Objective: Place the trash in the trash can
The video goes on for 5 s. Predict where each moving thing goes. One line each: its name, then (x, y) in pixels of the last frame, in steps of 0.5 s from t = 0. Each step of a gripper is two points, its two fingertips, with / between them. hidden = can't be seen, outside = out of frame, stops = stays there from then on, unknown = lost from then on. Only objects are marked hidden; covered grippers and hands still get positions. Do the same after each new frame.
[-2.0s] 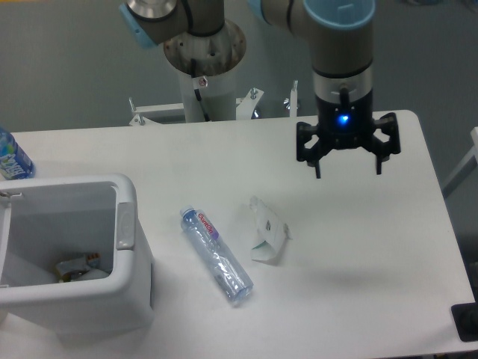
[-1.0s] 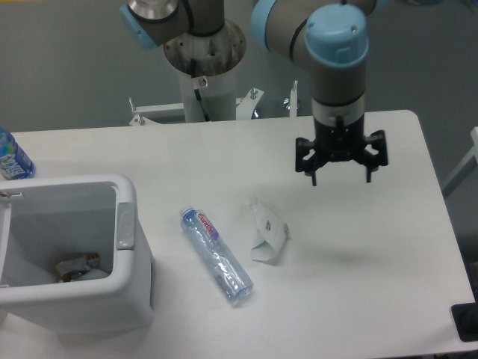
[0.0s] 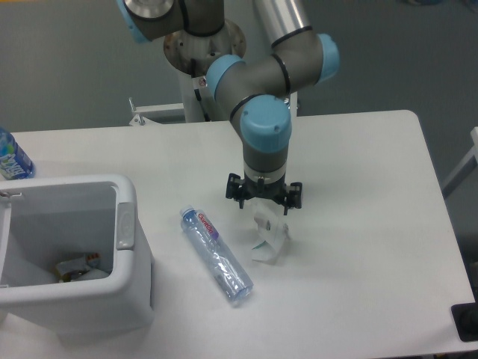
crumpled white plastic wrapper: (269, 232) (270, 232) (272, 234) (302, 228) (333, 222) (236, 224) (121, 224) (52, 231) (82, 263) (88, 271) (88, 271)
black two-finger gripper: (241, 208)/(286, 215) (246, 217)/(279, 222) (271, 220)/(279, 221) (307, 210)/(311, 210) (337, 197)/(342, 199) (246, 193)/(251, 194) (134, 189)/(141, 191) (75, 194)/(96, 198) (141, 213)/(198, 218) (227, 252)/(281, 245) (250, 281)/(296, 265)

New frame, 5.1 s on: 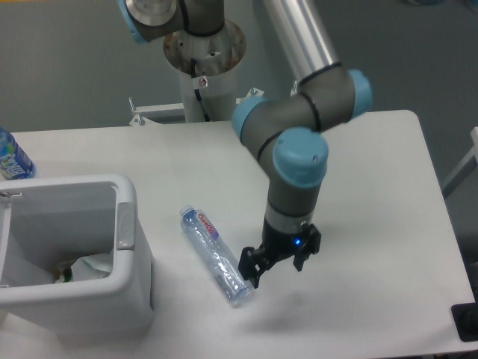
clear plastic bottle with red label: (217, 256) (217, 256) (217, 256) (220, 252) (223, 248) (225, 246) (246, 248) (280, 260) (220, 255) (132, 246) (91, 263)
black two-finger gripper: (255, 287)/(300, 270) (232, 298)/(276, 282) (225, 298)/(267, 284) (227, 297)/(259, 286) (229, 296)/(258, 286) (231, 294)/(260, 285) (258, 297)/(289, 288) (306, 306)/(343, 290) (211, 292)/(269, 284) (76, 271)/(157, 276) (67, 267)/(157, 272)

